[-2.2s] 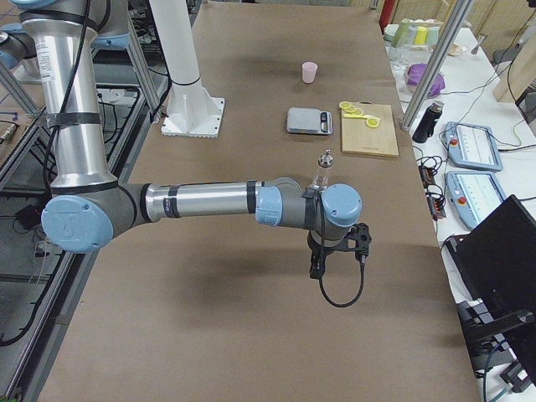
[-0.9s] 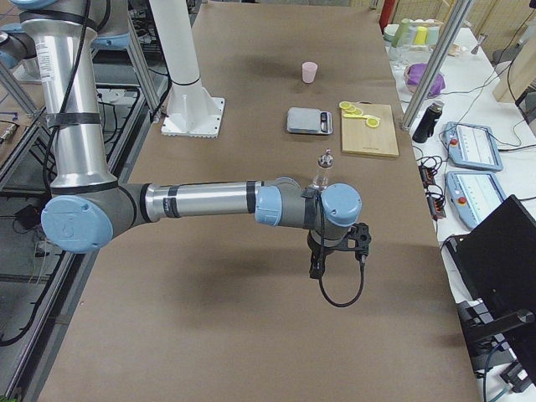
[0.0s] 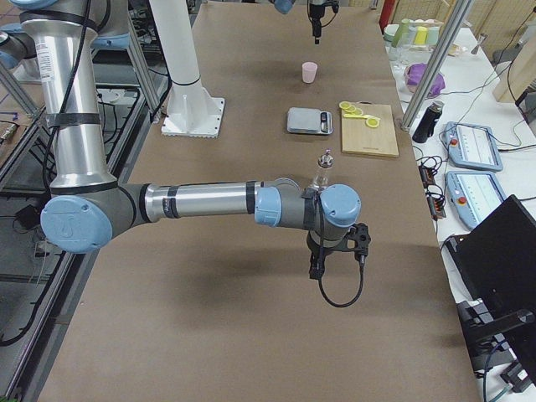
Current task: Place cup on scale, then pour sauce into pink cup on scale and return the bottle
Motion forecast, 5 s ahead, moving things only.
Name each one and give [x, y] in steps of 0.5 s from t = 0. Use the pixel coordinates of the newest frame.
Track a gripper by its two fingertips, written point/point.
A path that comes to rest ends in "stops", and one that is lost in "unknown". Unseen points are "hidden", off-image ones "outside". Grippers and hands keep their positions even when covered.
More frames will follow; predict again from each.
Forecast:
pink plastic cup: [309, 72] [309, 72] [310, 72] [311, 70] [313, 69] [314, 77] [315, 88] [312, 98] [310, 107] stops
robot's left gripper: [312, 40]/[314, 48] [309, 57]/[311, 65] [307, 61]/[309, 68] [305, 65]/[306, 72] [307, 69]/[307, 69] [313, 64]/[313, 64] [309, 85]/[310, 85] [309, 102]/[309, 102] [304, 106]/[304, 106] [302, 101]/[306, 106] [306, 74]/[313, 82]
robot's right gripper: [315, 243]/[313, 272] [315, 243]/[312, 273] [315, 243]/[312, 273] [315, 244]/[312, 273] [315, 243]/[312, 273] [316, 241]/[314, 271] [317, 240]/[315, 270] [318, 239]/[316, 269] [318, 239]/[316, 269] [324, 229]/[323, 258] [329, 156]/[335, 180]

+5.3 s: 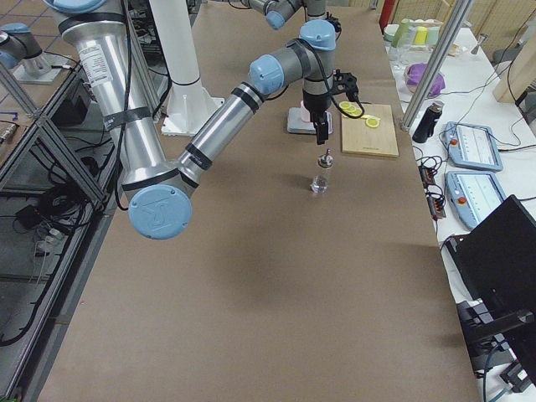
clear glass sauce bottle with metal spout: [322, 173] [322, 173] [322, 173] [322, 173] [322, 173] [322, 173] [322, 173] [322, 173] [324, 172] [327, 168] [329, 159]
robot's right gripper: [314, 125]/[321, 146] [302, 136]/[308, 156] [298, 152]/[303, 171] [303, 160]/[307, 177] [310, 162]/[313, 179] [313, 170]/[316, 186] [317, 169]/[322, 185] [320, 171]/[325, 187] [323, 168]/[328, 184] [327, 169]/[331, 183] [337, 160]/[342, 169]

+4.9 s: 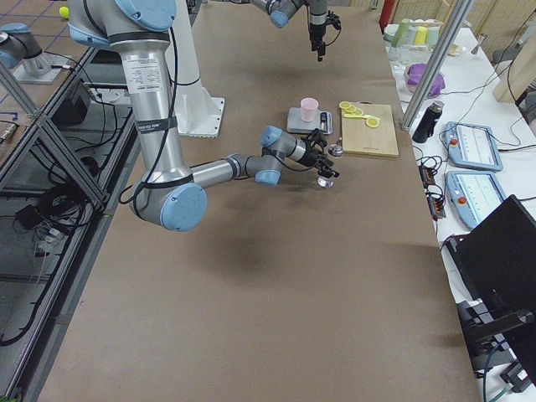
clear glass sauce bottle with metal spout: [330, 166] [328, 137] [321, 122] [316, 118] [318, 114] [321, 110] [321, 109] [322, 113] [323, 117] [325, 121] [326, 136]
robot's right gripper: [334, 165]/[339, 175] [337, 138]/[344, 140] [322, 129]/[328, 122] [324, 124]/[328, 111] [328, 115]/[331, 100] [330, 112]/[331, 96] [329, 115]/[330, 99] [328, 115]/[328, 99] [326, 121]/[327, 108] [330, 127]/[334, 119] [334, 139]/[339, 140]

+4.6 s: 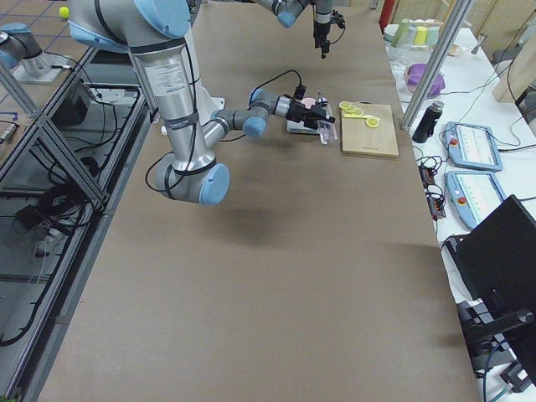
clear glass sauce bottle with metal spout: [325, 122] [326, 139] [326, 154] [325, 168] [323, 181] [323, 182] [323, 183] [322, 183] hidden hidden hidden
robot's left gripper: [315, 51]/[321, 61] [316, 50]/[322, 59] [316, 49]/[322, 58] [317, 49]/[322, 58] [317, 49]/[323, 58] [317, 49]/[322, 58] [316, 49]/[322, 58] [316, 49]/[322, 58] [318, 46]/[324, 55] [330, 20]/[333, 31] outside
robot's right gripper: [331, 129]/[336, 123] [334, 142]/[339, 146] [331, 158]/[335, 169] [331, 171]/[335, 182] [329, 180]/[333, 192] [328, 180]/[332, 193] [322, 177]/[328, 195] [307, 175]/[313, 194] [317, 171]/[322, 193] [320, 200]/[328, 225] [312, 234]/[316, 263]

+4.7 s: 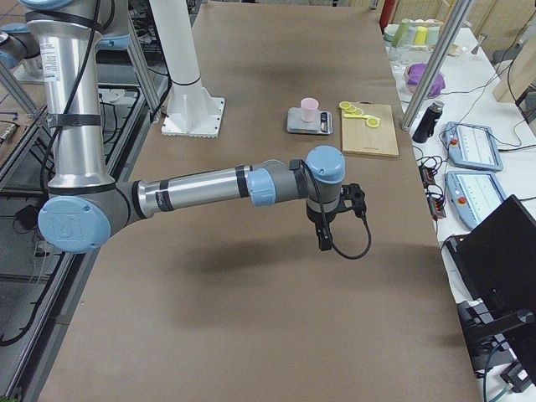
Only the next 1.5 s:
robot's left gripper: [331, 1]/[332, 12] outside outside outside
robot's right gripper: [317, 218]/[323, 245] [310, 240]/[312, 270] [307, 245]/[307, 275] [307, 246]/[307, 276]

